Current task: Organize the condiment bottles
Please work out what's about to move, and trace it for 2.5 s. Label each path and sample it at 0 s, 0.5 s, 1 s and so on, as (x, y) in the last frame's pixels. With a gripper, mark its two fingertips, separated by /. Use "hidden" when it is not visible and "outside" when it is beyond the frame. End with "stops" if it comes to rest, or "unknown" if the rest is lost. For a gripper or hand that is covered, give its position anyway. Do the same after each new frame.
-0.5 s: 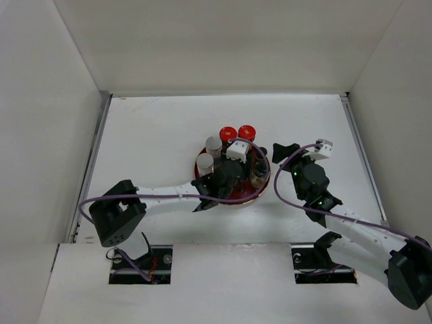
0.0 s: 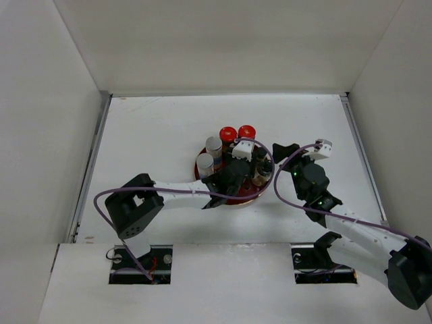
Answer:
robot's left gripper: (241, 156)/(252, 159) (239, 159)/(253, 163) (235, 154)/(260, 160) (216, 127)/(244, 130) (149, 160)/(171, 148) unknown

